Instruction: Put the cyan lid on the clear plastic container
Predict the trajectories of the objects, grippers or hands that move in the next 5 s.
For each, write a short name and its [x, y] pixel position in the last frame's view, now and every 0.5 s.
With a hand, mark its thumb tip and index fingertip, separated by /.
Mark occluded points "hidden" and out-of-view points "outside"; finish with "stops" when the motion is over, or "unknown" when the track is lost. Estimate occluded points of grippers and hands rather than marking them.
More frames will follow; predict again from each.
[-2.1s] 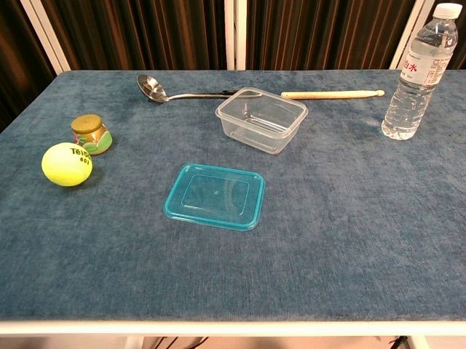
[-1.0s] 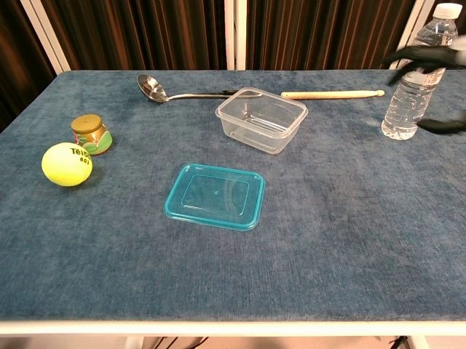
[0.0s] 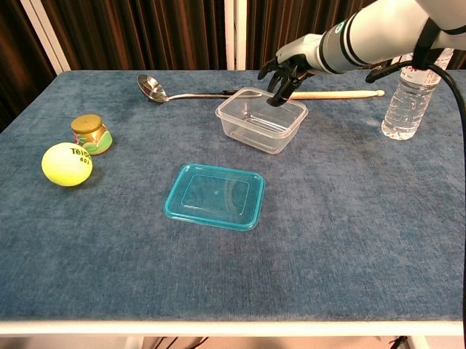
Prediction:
clear plastic container: [261, 121] [253, 127] stops
cyan plastic lid: [215, 196] [215, 196] [215, 196] [215, 196] [215, 196] [215, 196] [216, 199] [219, 204] [219, 204] [216, 189] [213, 132]
left robot hand: outside outside outside [26, 179]/[86, 104] [139, 227]/[208, 152] [164, 225]/[219, 161] [175, 227]/[228, 165] [188, 238]/[243, 175] [189, 233]/[241, 171] [187, 218]/[237, 158] [186, 164]/[231, 101]
right robot hand: [268, 102]/[258, 79] [254, 114]/[241, 92] [268, 106]/[250, 73] [317, 72]/[293, 12] outside outside outside outside outside outside outside

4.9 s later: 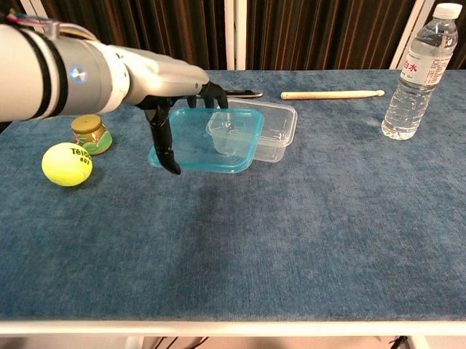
cyan plastic lid: [207, 140] [238, 103] [256, 110] [261, 117] [261, 118] [255, 118] [254, 120] stops
left robot hand: [179, 173]/[225, 108] [216, 129]/[253, 77] [238, 134]/[267, 87] [242, 139]/[273, 95] [242, 140]/[275, 96] [236, 140]/[268, 98] [235, 141]/[269, 98] [237, 139]/[272, 93] [242, 144]/[286, 96] [233, 172]/[279, 129] [231, 181]/[276, 139]

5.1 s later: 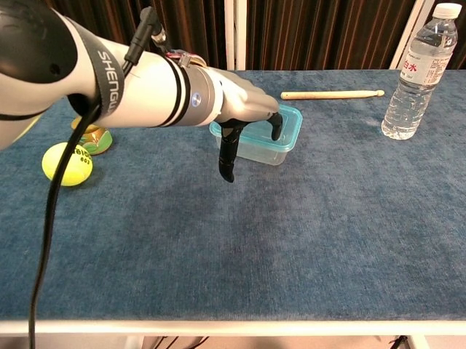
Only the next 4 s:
left robot hand: [232, 182]/[275, 140] [221, 153]/[259, 109] [212, 154]/[247, 109] [209, 160]/[248, 113] [199, 167]/[248, 116] [185, 183]/[235, 131] [182, 166]/[226, 109] [175, 132]/[215, 69] outside

